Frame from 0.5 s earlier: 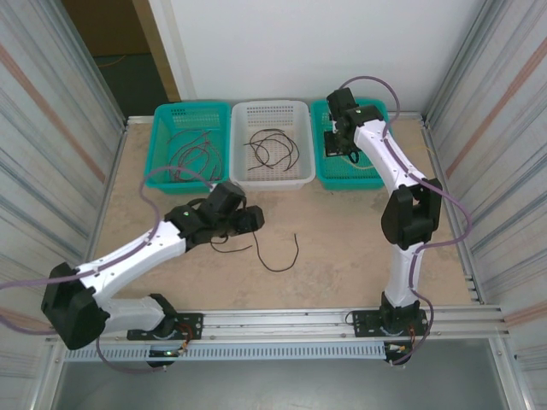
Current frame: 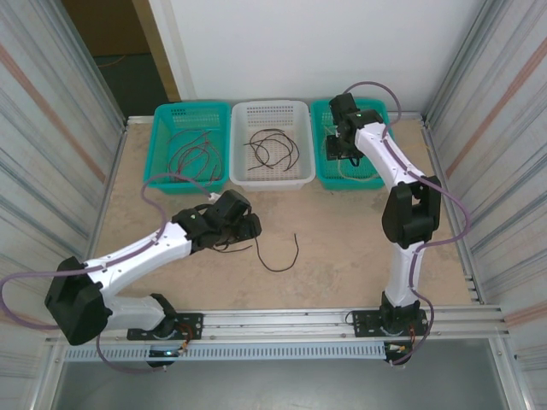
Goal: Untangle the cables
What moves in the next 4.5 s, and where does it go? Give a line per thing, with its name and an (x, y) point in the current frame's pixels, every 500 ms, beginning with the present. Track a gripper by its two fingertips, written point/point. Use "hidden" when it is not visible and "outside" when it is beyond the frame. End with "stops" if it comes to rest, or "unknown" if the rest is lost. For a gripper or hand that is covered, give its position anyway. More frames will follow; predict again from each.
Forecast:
black cable: (257, 245) (257, 245) (257, 245) (256, 247) (257, 234) (261, 200) (264, 166) (269, 153) stops
robot's left gripper: (233, 233)/(255, 227) (234, 238)/(251, 233) (249, 231)/(258, 228) (250, 232)/(250, 232) (259, 233)/(259, 232) (272, 174)/(272, 174) (265, 94)/(265, 94) (258, 131)/(285, 134) (181, 148)/(217, 152) (153, 204)/(184, 201)
robot's right gripper: (334, 155)/(349, 154) (318, 168)/(335, 166) (311, 184)/(324, 182) (328, 175)/(338, 175) (335, 171)/(344, 171) (347, 166)/(355, 166) (346, 169)/(355, 169) (345, 168)/(369, 171) (358, 178)/(389, 188) (387, 190)/(415, 201)

